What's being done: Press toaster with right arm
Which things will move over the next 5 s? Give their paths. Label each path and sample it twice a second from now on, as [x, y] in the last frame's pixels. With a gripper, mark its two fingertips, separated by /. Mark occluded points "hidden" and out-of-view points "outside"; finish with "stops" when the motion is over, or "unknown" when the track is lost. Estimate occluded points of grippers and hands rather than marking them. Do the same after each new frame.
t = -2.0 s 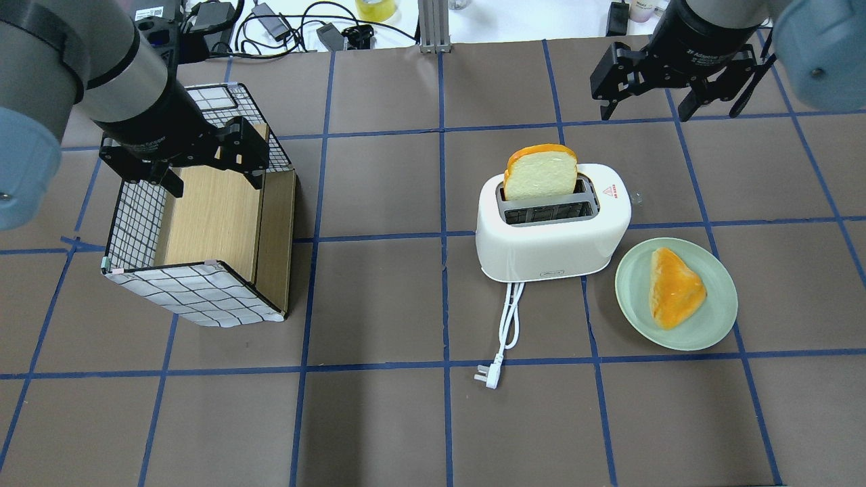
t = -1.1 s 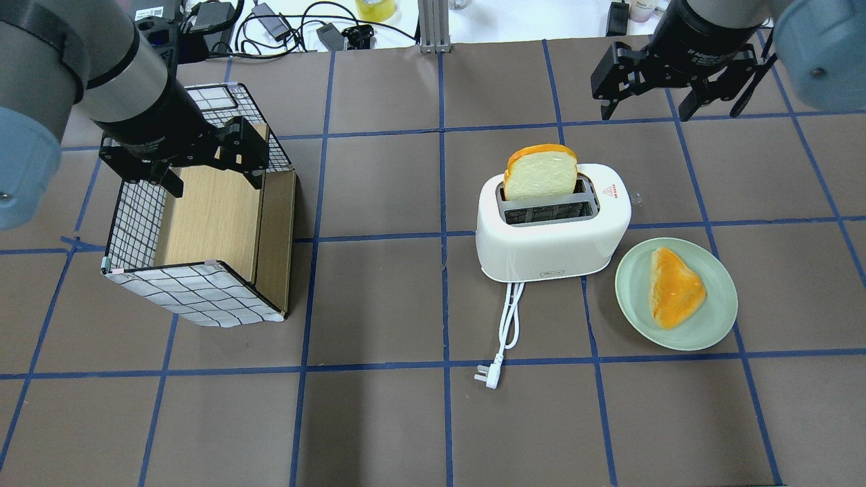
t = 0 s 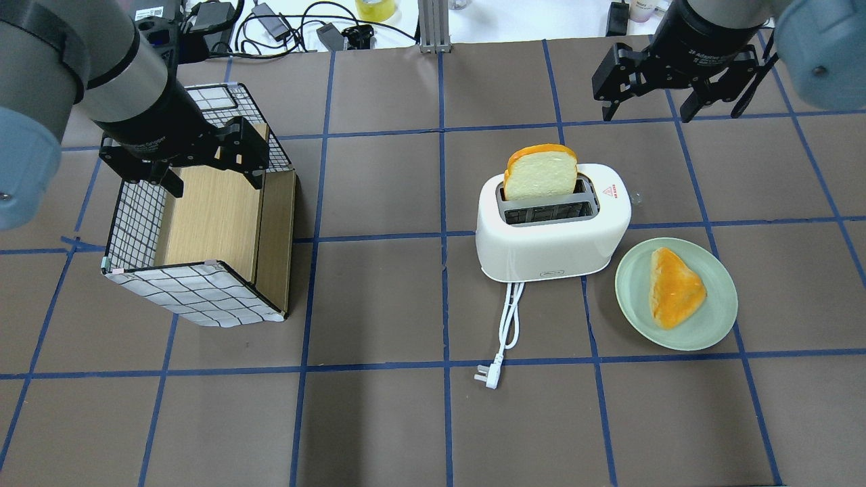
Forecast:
robot's right gripper: [609, 115]/[680, 116] [621, 113]/[693, 116] [660, 120]/[722, 124] [666, 151]/[681, 153] [646, 177]/[647, 177] [665, 178]/[665, 178] [653, 172]/[653, 172] [642, 194]/[642, 194] [637, 191]/[637, 191] stops

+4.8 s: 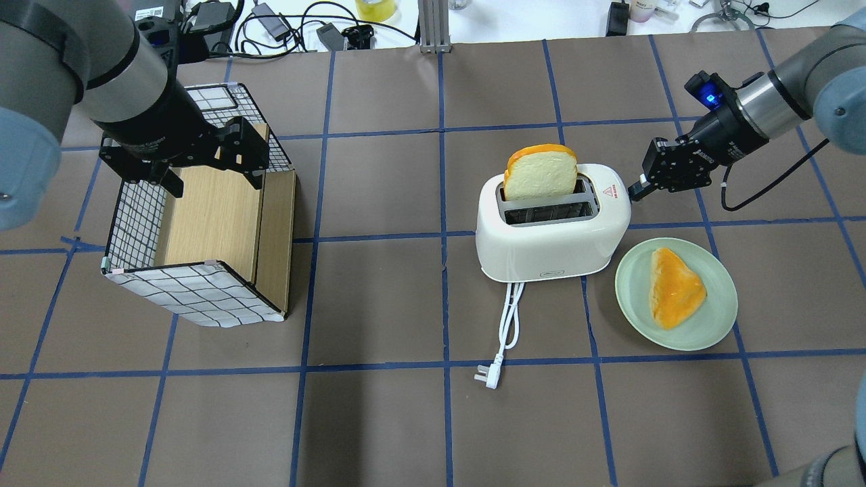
white bread slice with golden crust: [541, 179] [546, 186] [549, 192] [549, 196] [546, 190] [541, 177] stops
robot's right gripper: [632, 194]/[632, 194] [633, 198]/[633, 198] [636, 204]/[636, 204] [638, 209]/[638, 209] [644, 216]/[644, 216] [649, 215]/[649, 215] [687, 192]/[688, 192] [734, 165]/[742, 166] [751, 141]/[789, 145] [722, 110]/[795, 121] [654, 109]/[728, 124]

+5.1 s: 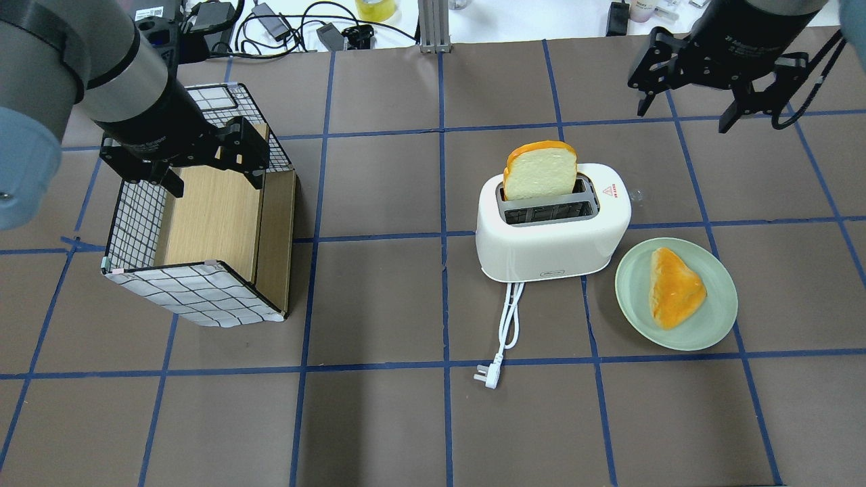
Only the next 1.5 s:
robot's right gripper: [645, 110]/[720, 126] [610, 116]/[684, 130] [600, 119]/[673, 121] [605, 121]/[678, 118]

